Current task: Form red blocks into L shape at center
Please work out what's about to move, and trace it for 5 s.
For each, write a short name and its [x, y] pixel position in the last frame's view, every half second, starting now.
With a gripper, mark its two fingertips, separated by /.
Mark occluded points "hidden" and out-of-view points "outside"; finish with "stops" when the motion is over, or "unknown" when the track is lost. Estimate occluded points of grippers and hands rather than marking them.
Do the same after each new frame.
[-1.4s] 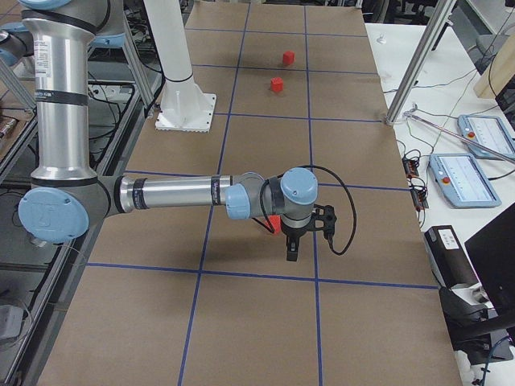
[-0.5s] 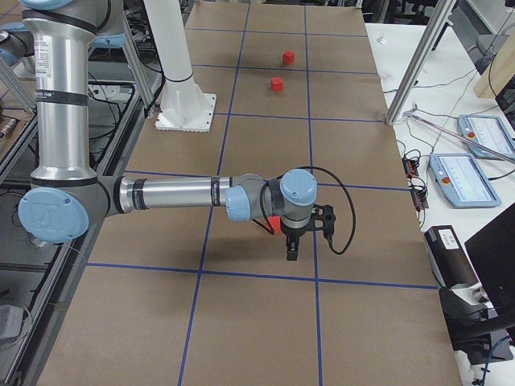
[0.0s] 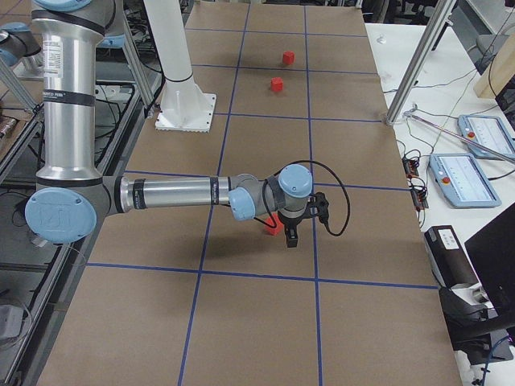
red block: [274, 225] [274, 225] [274, 225] [274, 225] [274, 225] [275, 225] [279, 201] [285, 156] [287, 120] [283, 104] [283, 107]
robot's right gripper: [286, 217]/[290, 242] [284, 212]/[283, 235] [288, 206]/[281, 227] [283, 211]/[273, 229] [279, 214]/[268, 231] [277, 218]/[268, 232] [285, 200]/[280, 211] [296, 149]/[292, 160] [286, 112]/[283, 121] [284, 99]/[283, 107] [286, 104]/[285, 111]

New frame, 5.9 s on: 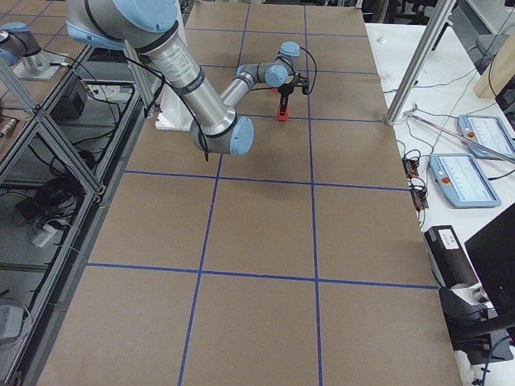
robot's left gripper: outside outside outside outside outside outside outside [285, 14]/[286, 19] [277, 42]/[279, 48] [273, 55]/[276, 63] [271, 63]/[275, 73]
robot's right gripper: [283, 108]/[282, 115] [281, 109]/[280, 115] [281, 109]/[280, 116] [280, 109]/[280, 116] [280, 109]/[280, 116] [280, 105]/[280, 116] [284, 97]/[284, 110] [286, 111]/[283, 126] [288, 134]/[286, 150] [289, 149]/[288, 167] [289, 152]/[288, 170]

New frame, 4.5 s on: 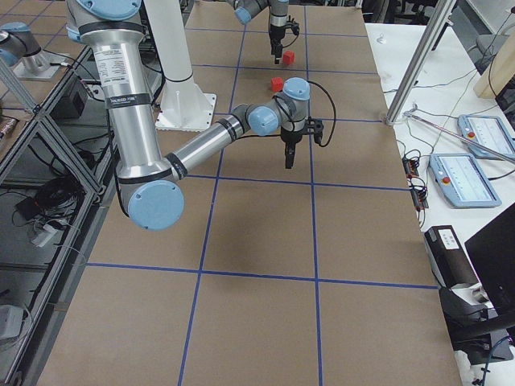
robot's left gripper: [273, 55]/[276, 63] [271, 63]/[275, 73] [272, 70]/[276, 80] [274, 75]/[277, 84] [274, 76]/[278, 86] [275, 78]/[278, 87] [276, 80]/[279, 87] [283, 80]/[285, 85] [298, 90]/[298, 96] [301, 102]/[300, 109] [299, 106]/[298, 113]

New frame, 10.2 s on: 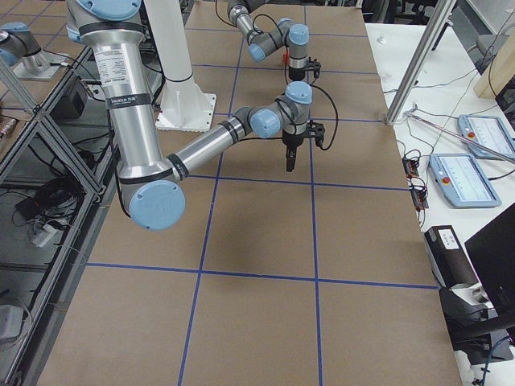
robot's left gripper: [296, 92]/[295, 103] [294, 58]/[295, 67] [290, 40]/[297, 48] [288, 45]/[299, 50] [289, 48]/[300, 53] [285, 51]/[296, 57] [286, 54]/[293, 57] [285, 50]/[292, 53] [288, 60]/[296, 63] [292, 81]/[301, 84] [295, 94]/[305, 96]

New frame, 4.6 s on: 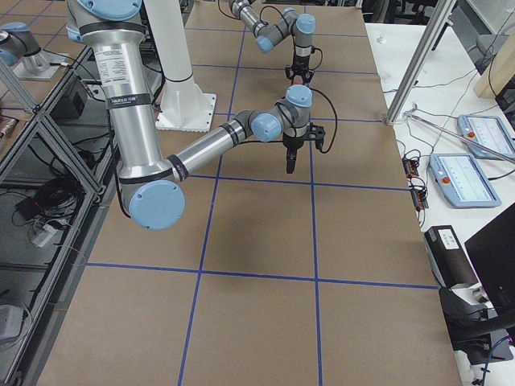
robot's left gripper: [293, 86]/[302, 88] [296, 96]/[305, 97] [291, 100]/[301, 101] [288, 102]/[298, 103] [287, 103]/[297, 104] [286, 103]/[296, 104] [286, 103]/[295, 104] [283, 103]/[297, 104] [280, 100]/[298, 102] [279, 81]/[296, 84] [278, 46]/[292, 50]

